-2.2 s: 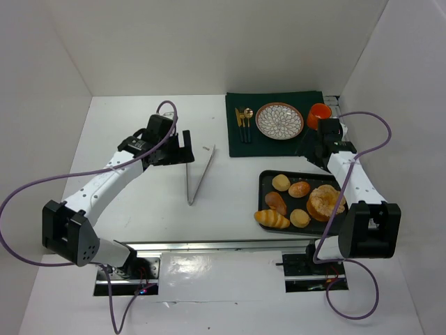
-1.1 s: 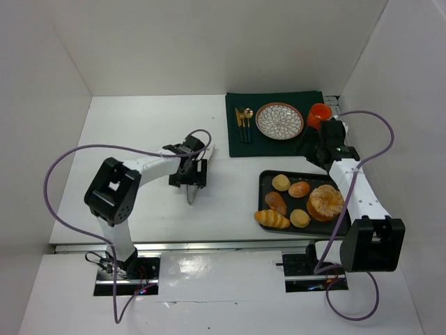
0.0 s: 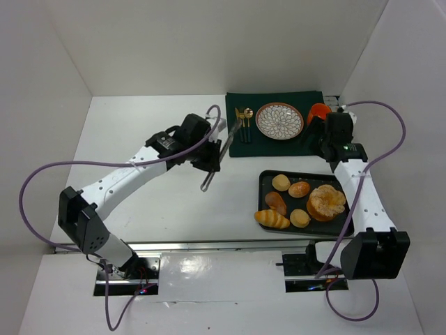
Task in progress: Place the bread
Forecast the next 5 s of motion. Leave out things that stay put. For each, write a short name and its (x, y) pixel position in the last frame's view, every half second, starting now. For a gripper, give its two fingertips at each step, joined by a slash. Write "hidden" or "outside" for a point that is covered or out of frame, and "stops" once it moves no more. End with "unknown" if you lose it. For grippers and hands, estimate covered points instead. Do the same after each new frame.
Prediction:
metal tongs: (222, 155) (241, 184) (257, 182) (258, 181) (255, 175) (261, 120) (267, 123) (263, 130) (256, 144) (271, 189) (274, 190)
pale round bun: (281, 183) (281, 183) (281, 183) (280, 181) (277, 171) (282, 106) (286, 113) (287, 118) stops
robot's left gripper: (213, 167)/(219, 169) (230, 189)/(238, 193) (241, 185)/(253, 189) (246, 187)/(257, 190) (245, 180)/(250, 182) (250, 126)/(255, 126) (258, 133)/(263, 133) (254, 136)/(264, 136) (240, 151)/(251, 153) (254, 190)/(266, 197) (258, 188)/(269, 196)
robot's right gripper: (302, 140)/(324, 152) (314, 129)/(338, 143) (314, 132)/(338, 145) (314, 132)/(337, 145) (315, 132)/(338, 146) (317, 130)/(341, 144) (312, 133)/(335, 146) (308, 135)/(331, 147) (303, 134)/(326, 146) (309, 130)/(332, 143) (311, 130)/(334, 143)

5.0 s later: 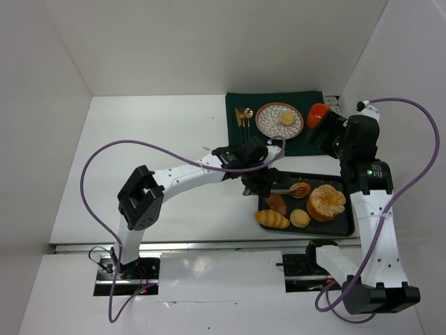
metal tongs: (275, 190) (270, 183) (244, 122) (252, 125) (250, 126) (244, 164) (241, 204) (244, 211) (247, 192) (256, 136) (265, 131)
golden-brown oval bun: (300, 190) (295, 179) (265, 108) (267, 119) stops
striped croissant: (272, 219) (272, 219) (272, 219) (272, 219) (272, 219) (272, 219) (272, 219) (272, 219) (275, 194) (279, 124) (281, 125)
robot's left gripper: (258, 187)/(269, 196) (258, 186)/(263, 189) (236, 124)/(241, 126) (241, 129)/(250, 131) (234, 125)/(246, 128) (230, 178)/(239, 191) (228, 197)/(234, 212) (229, 205)/(234, 219) (235, 198)/(239, 206) (247, 135)/(254, 139) (251, 133)/(261, 137)

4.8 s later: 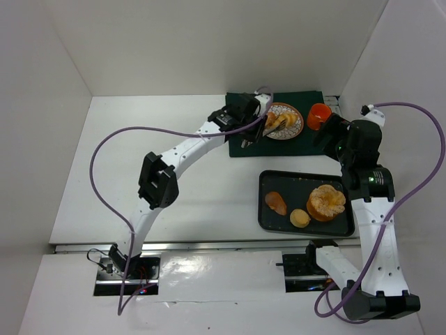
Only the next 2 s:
metal tongs: (265, 132) (264, 129) (215, 135) (206, 159) (207, 164)
robot's left gripper: (254, 135)/(261, 138) (249, 130)/(261, 134) (210, 136)/(222, 136) (190, 166)/(208, 162) (185, 148)/(208, 143)
robot's right gripper: (316, 132)/(340, 146) (316, 135)/(341, 148) (313, 136)/(337, 149) (305, 142)/(328, 154) (302, 146)/(325, 159)

